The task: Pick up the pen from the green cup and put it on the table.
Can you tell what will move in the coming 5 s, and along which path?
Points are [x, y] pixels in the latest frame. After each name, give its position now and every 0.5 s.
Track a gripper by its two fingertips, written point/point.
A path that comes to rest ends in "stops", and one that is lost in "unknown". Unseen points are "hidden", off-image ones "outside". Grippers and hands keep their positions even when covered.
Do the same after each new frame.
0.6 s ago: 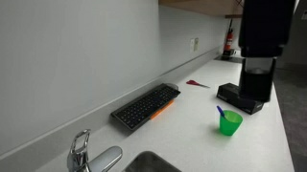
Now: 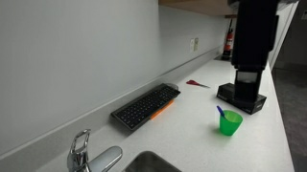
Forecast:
pen with blue cap: [224, 119] [224, 119] [224, 119] [224, 119] [224, 119] [224, 119] [224, 119] [224, 119] [225, 119] [225, 115] [225, 97]
gripper: [251, 80]/[244, 97] [240, 85]/[229, 98] [236, 90]/[225, 100] [228, 90]/[217, 100] [225, 95]/[215, 105] [225, 97]/[216, 107] [229, 101]/[220, 112] [227, 106]/[220, 116] [222, 110]/[221, 112] [222, 105]/[220, 107] [225, 84]/[223, 86]

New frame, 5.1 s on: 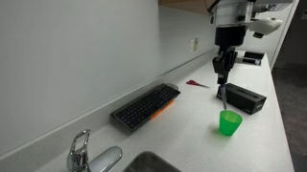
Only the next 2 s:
pen with blue cap: [224, 94] [214, 129] [203, 143] [197, 152] [197, 152]
gripper: [223, 82]/[221, 83] [211, 113]/[209, 115] [201, 131]/[199, 133] [194, 128]/[185, 136] [192, 125]/[176, 137]

